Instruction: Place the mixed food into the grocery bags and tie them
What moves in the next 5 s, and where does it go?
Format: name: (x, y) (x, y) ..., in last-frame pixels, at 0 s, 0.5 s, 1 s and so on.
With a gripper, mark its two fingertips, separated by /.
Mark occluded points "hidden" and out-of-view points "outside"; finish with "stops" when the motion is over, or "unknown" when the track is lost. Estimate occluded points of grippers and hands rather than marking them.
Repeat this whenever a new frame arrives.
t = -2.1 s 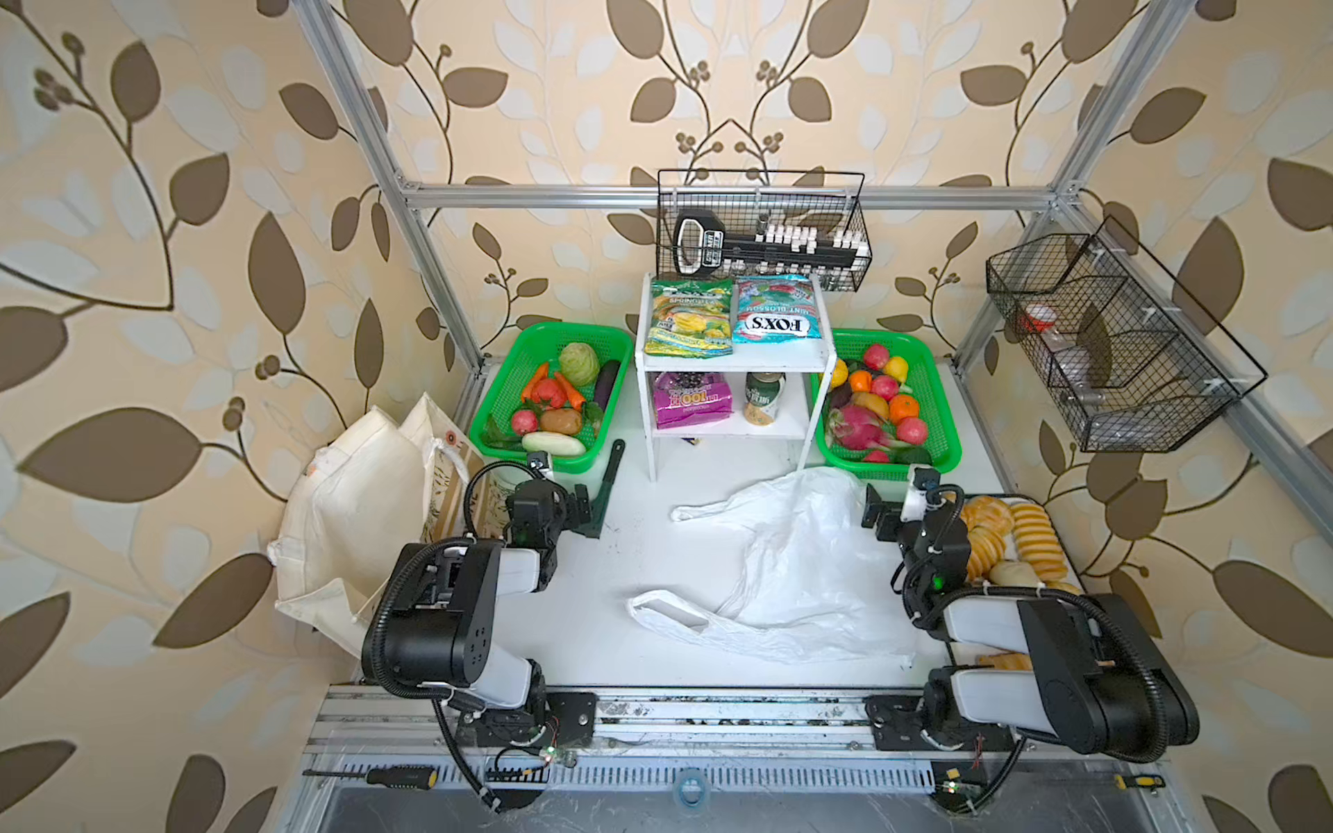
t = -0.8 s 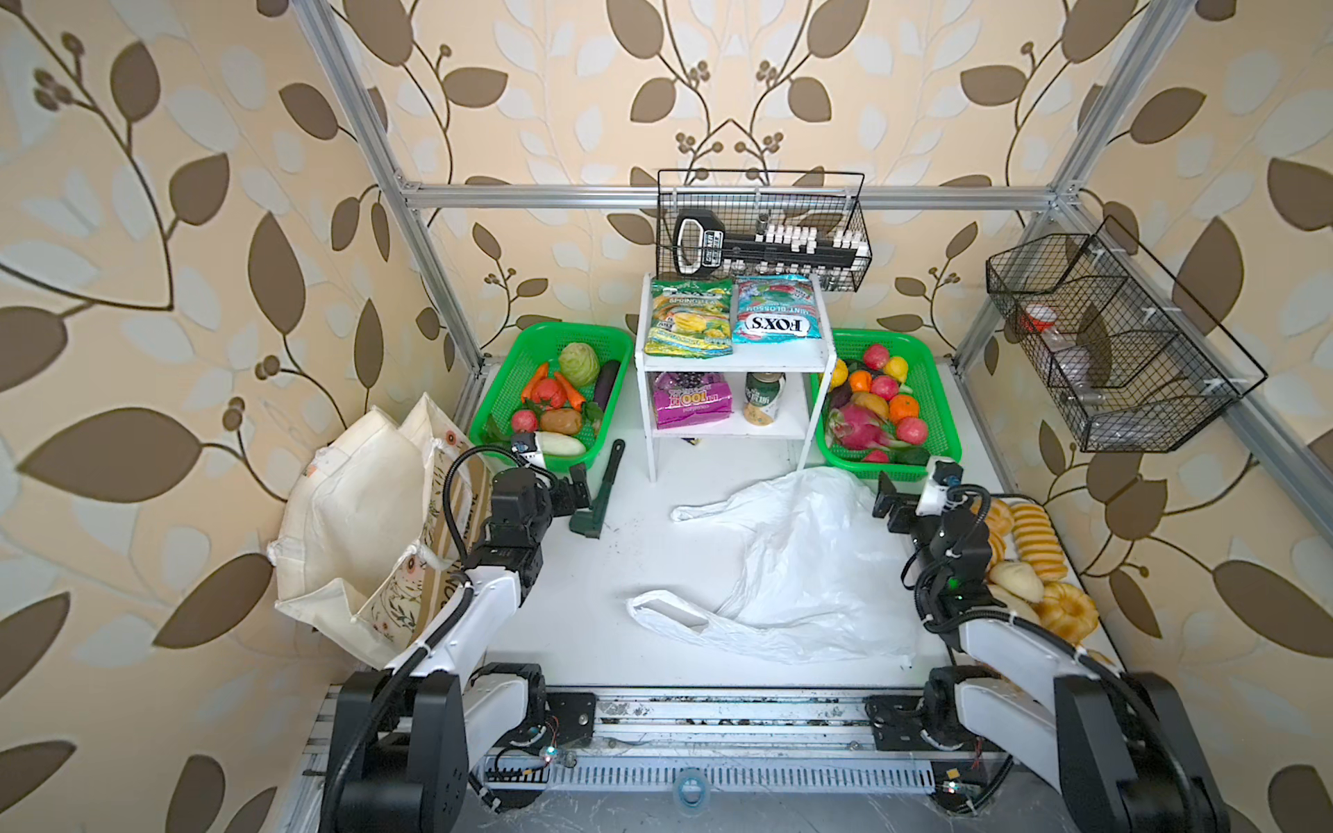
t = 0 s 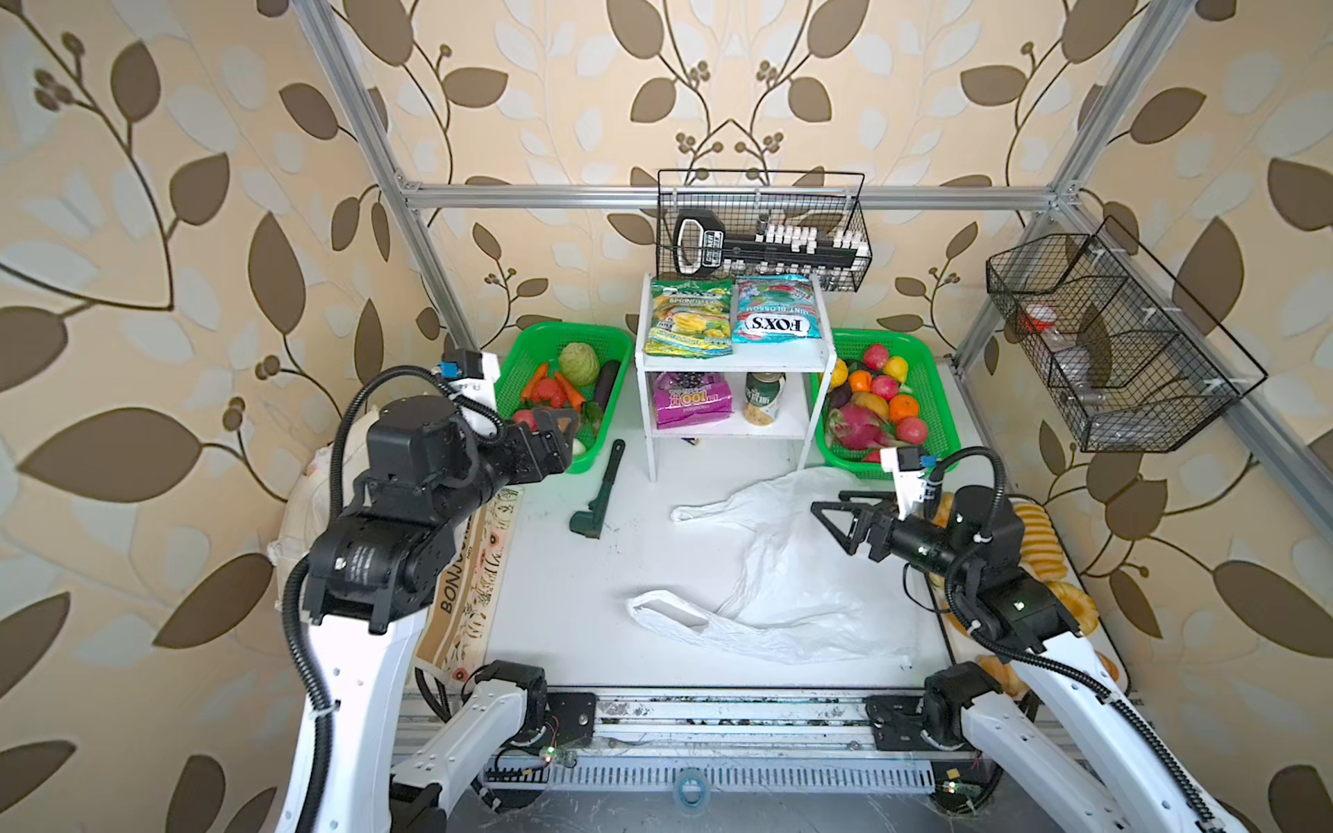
cream floral tote bag: (392, 541) (394, 541) (398, 541) (416, 539) (446, 538) (485, 526) (596, 562) (649, 582) (661, 577) (688, 579) (702, 576)
white plastic bag: (787, 569) (787, 569) (787, 569) (787, 569) (787, 569) (787, 569) (802, 575) (823, 586) (828, 587) (834, 587) (840, 587)
robot's left gripper: (521, 423)/(576, 415) (413, 491)/(483, 476) (452, 509)/(474, 504) (470, 501)/(471, 501) (509, 497)/(510, 497) (556, 505)/(557, 505) (599, 490)/(599, 490) (639, 491)/(639, 491) (727, 486)/(727, 487) (766, 477)/(789, 487) (791, 497)/(828, 511)
robot's right gripper: (815, 505)/(841, 495) (733, 586)/(762, 552) (730, 575)/(771, 556) (752, 541)/(792, 533) (753, 538)/(792, 532) (750, 533)/(788, 531) (750, 532)/(788, 531) (748, 537)/(784, 535) (748, 553)/(772, 552) (773, 537)/(797, 544) (837, 508)/(860, 524)

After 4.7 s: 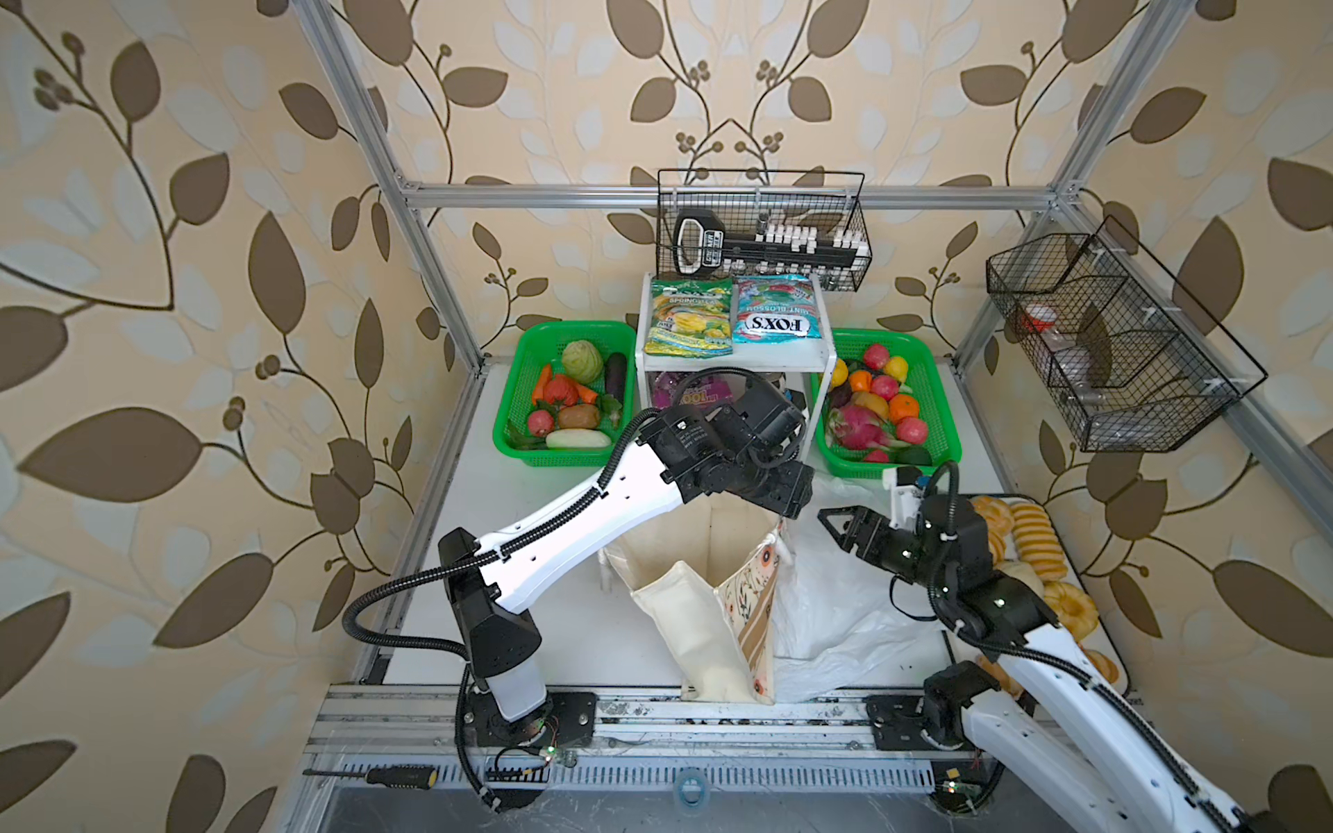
cream floral tote bag: (700, 577) (704, 575) (704, 566) (716, 556) (697, 550) (678, 544) (658, 537) (662, 556) (700, 539) (654, 535) (648, 539)
robot's left gripper: (770, 483)/(808, 499) (792, 493)/(825, 506) (756, 490)/(759, 491) (725, 512)/(736, 515) (578, 489)/(629, 482) (634, 505)/(635, 505) (572, 492)/(573, 492) (586, 504)/(586, 504) (614, 496)/(615, 496) (559, 505)/(560, 505) (536, 503)/(556, 500)
robot's right gripper: (819, 515)/(843, 527) (841, 486)/(864, 499) (783, 480)/(812, 485) (763, 488)/(779, 485) (781, 487)/(782, 487) (771, 488)/(772, 488) (729, 487)/(731, 487) (744, 507)/(745, 507) (765, 493)/(772, 493) (752, 490)/(774, 487) (785, 494)/(813, 485)

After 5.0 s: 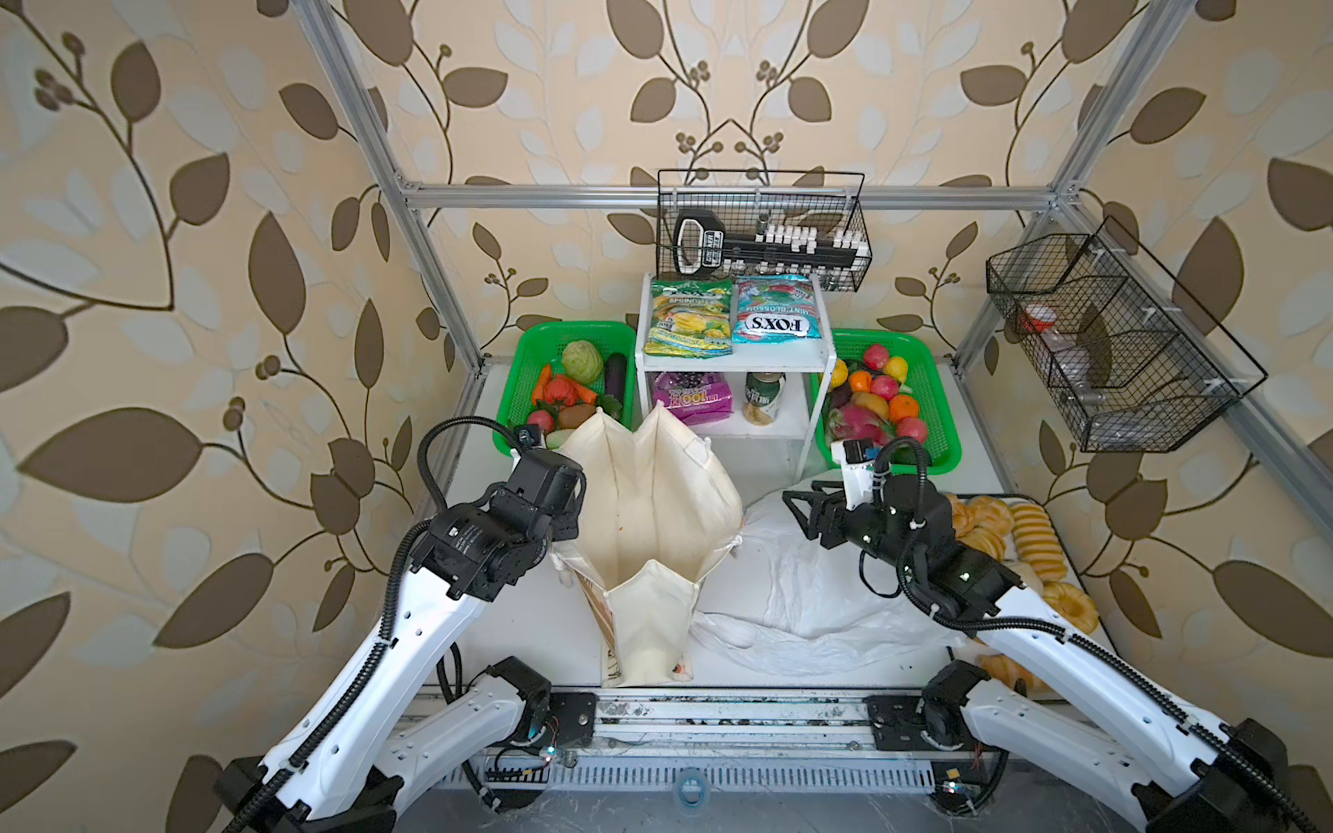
green drink can: (762, 396) (762, 396) (762, 396) (762, 396) (762, 396) (764, 401) (779, 434) (770, 448) (754, 456) (738, 465) (731, 473)
robot's left gripper: (536, 503)/(556, 500) (504, 493)/(553, 485) (509, 489)/(560, 481) (513, 486)/(564, 479) (517, 481)/(579, 475) (520, 480)/(584, 476) (571, 459)/(621, 464) (674, 445)/(715, 464) (704, 437)/(748, 478) (721, 449)/(755, 485) (728, 464)/(754, 495)
robot's right gripper: (785, 494)/(813, 485) (769, 477)/(801, 460) (755, 427)/(793, 412) (745, 417)/(786, 405) (741, 400)/(782, 392) (743, 398)/(775, 390) (753, 454)/(783, 436) (758, 481)/(773, 446) (732, 507)/(740, 469) (729, 515)/(735, 473) (727, 520)/(731, 477)

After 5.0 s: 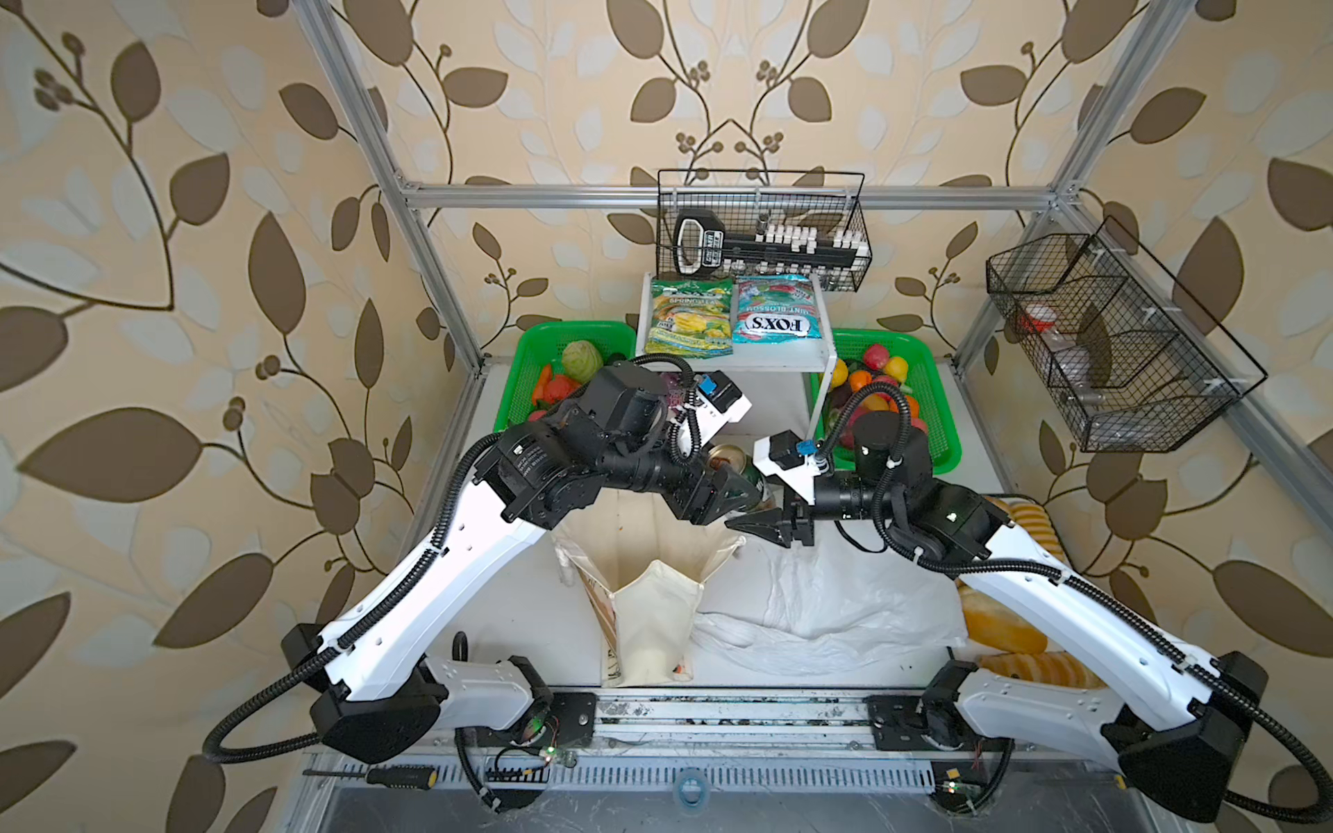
green drink can: (731, 473) (726, 476) (691, 474) hidden hidden hidden hidden hidden hidden hidden hidden
robot's left gripper: (728, 464)/(754, 495) (725, 465)/(752, 496) (681, 457)/(715, 485) (621, 462)/(660, 483) (611, 472)/(650, 483) (620, 473)/(658, 473) (625, 471)/(662, 472) (627, 497)/(663, 499) (631, 486)/(666, 490) (632, 491)/(667, 495) (631, 499)/(665, 503)
robot's right gripper: (727, 520)/(731, 477) (726, 522)/(731, 477) (742, 489)/(757, 441) (712, 481)/(739, 466) (703, 474)/(712, 471) stops

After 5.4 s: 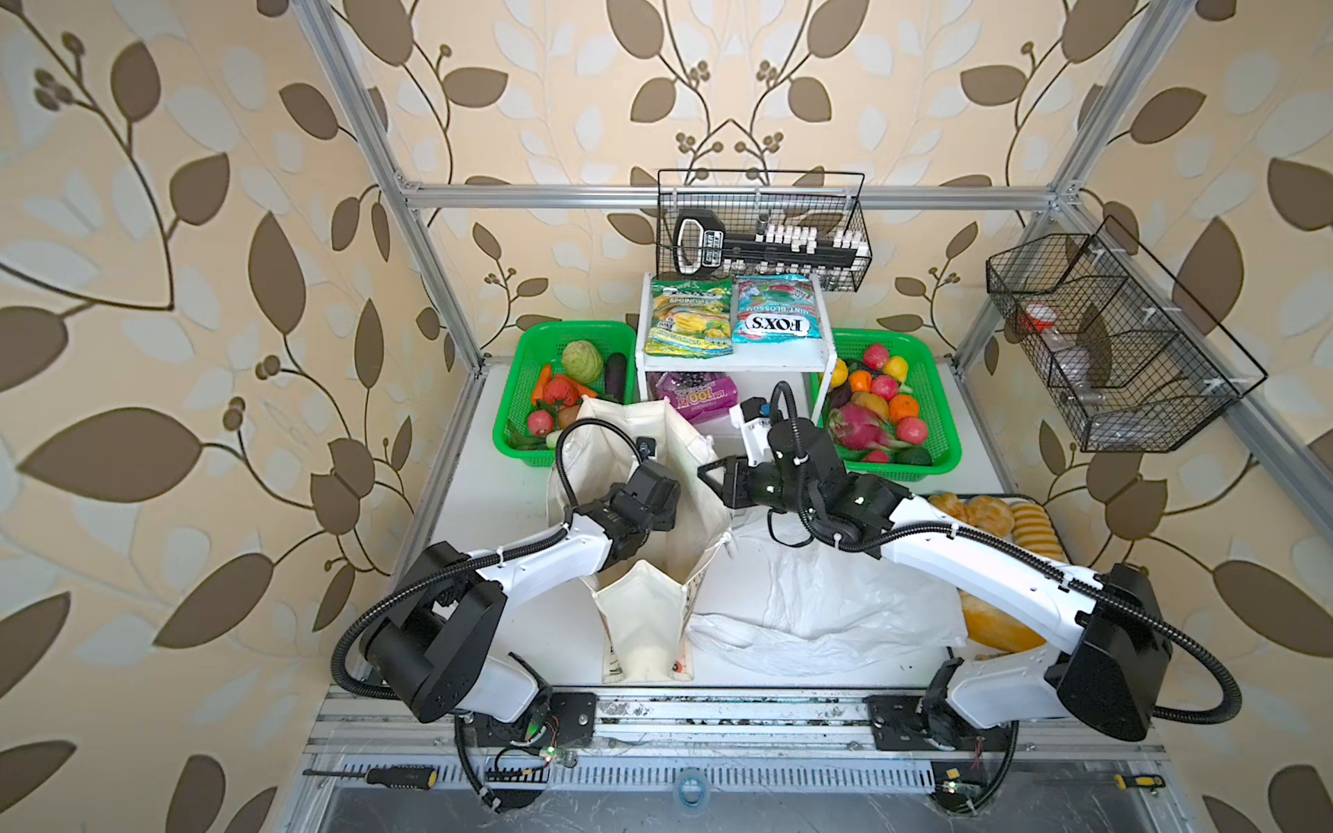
purple snack packet: (696, 392) (696, 392) (696, 392) (696, 392) (696, 392) (701, 395) (706, 399) (721, 405) (751, 412) stops
robot's left gripper: (634, 494)/(668, 498) (633, 500)/(667, 503) (631, 493)/(672, 499) (622, 470)/(674, 477) (613, 463)/(668, 473) (604, 461)/(661, 473) stops
robot's right gripper: (700, 472)/(709, 471) (699, 469)/(721, 468) (724, 458)/(750, 460) (750, 451)/(772, 461) (746, 414)/(766, 426) (728, 391)/(748, 405) (724, 392)/(735, 402) (764, 416)/(765, 417) (784, 415)/(799, 433) (770, 419)/(783, 448) (759, 423)/(770, 455)

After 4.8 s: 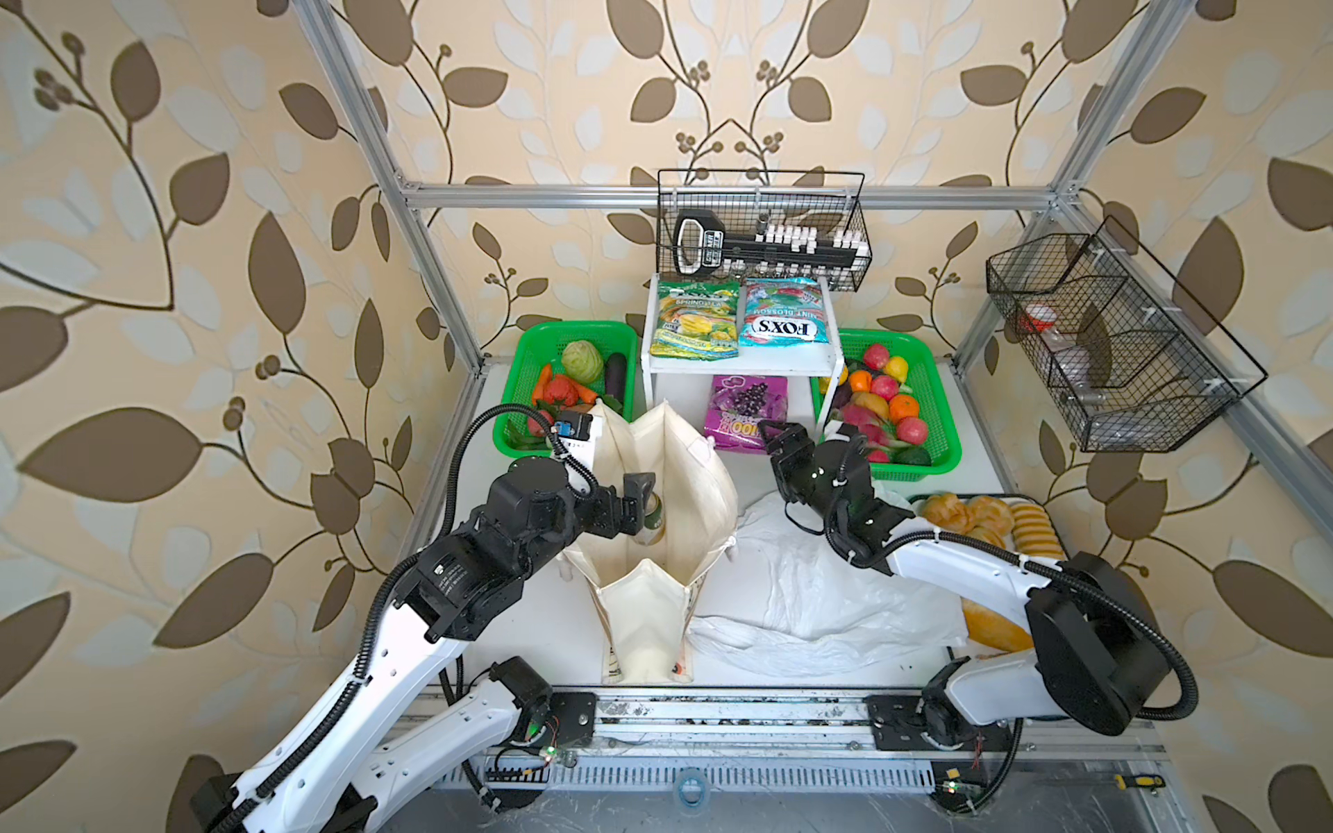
purple snack packet: (746, 412) (756, 422) (766, 431) (783, 444) (798, 454) (764, 448) (680, 484) (649, 499) (636, 529) (623, 558) (627, 556)
robot's left gripper: (596, 466)/(653, 479) (594, 466)/(651, 478) (588, 466)/(647, 477) (565, 470)/(626, 476) (504, 486)/(572, 477) (525, 523)/(576, 513) (562, 519)/(570, 518) stops
robot's right gripper: (763, 423)/(775, 457) (765, 431)/(769, 446) (782, 445)/(786, 449) (804, 449)/(809, 450) (825, 454)/(827, 454) (802, 444)/(803, 443) (702, 470)/(704, 468) (663, 507)/(664, 505) (646, 557)/(648, 555) (629, 577)/(643, 567) (631, 553)/(650, 535)

